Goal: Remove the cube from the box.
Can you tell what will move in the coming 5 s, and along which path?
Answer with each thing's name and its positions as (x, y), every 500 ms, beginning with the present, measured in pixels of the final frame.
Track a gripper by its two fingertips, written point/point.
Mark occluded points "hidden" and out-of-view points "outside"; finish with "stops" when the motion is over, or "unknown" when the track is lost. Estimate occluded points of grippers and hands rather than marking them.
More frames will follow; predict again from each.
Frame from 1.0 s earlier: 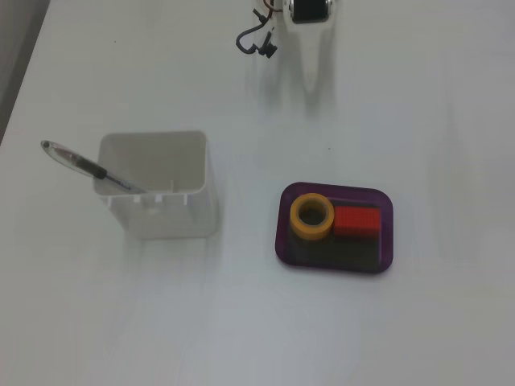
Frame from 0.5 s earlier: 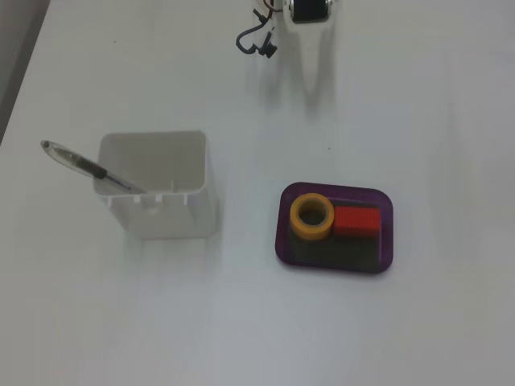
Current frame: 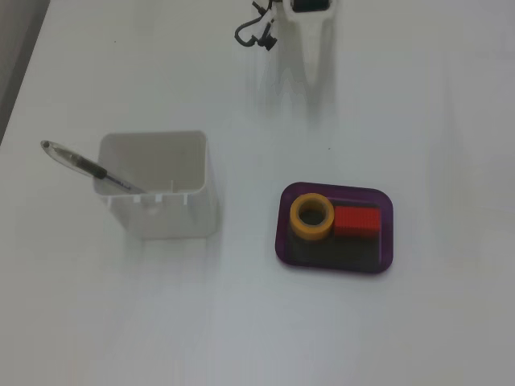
red block: (356, 222) (356, 222) (356, 222) (356, 222) (357, 221) (365, 202) (390, 139) (366, 132) (352, 128) stops
gripper: (310, 79)/(310, 79) (350, 74)/(352, 76) (382, 147)/(387, 161) (382, 198)/(386, 216) (357, 215)/(358, 234) (359, 217)/(360, 222) (393, 127)/(395, 131) (355, 122)/(356, 127) (353, 128)/(354, 133) (350, 122)/(352, 131) (366, 82)/(371, 92)

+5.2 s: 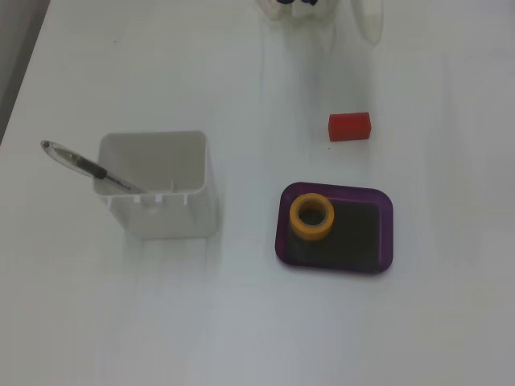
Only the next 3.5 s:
gripper: (369, 45)/(374, 47) (347, 51)/(350, 51) (310, 80)/(308, 86) (308, 81)/(308, 81) stops

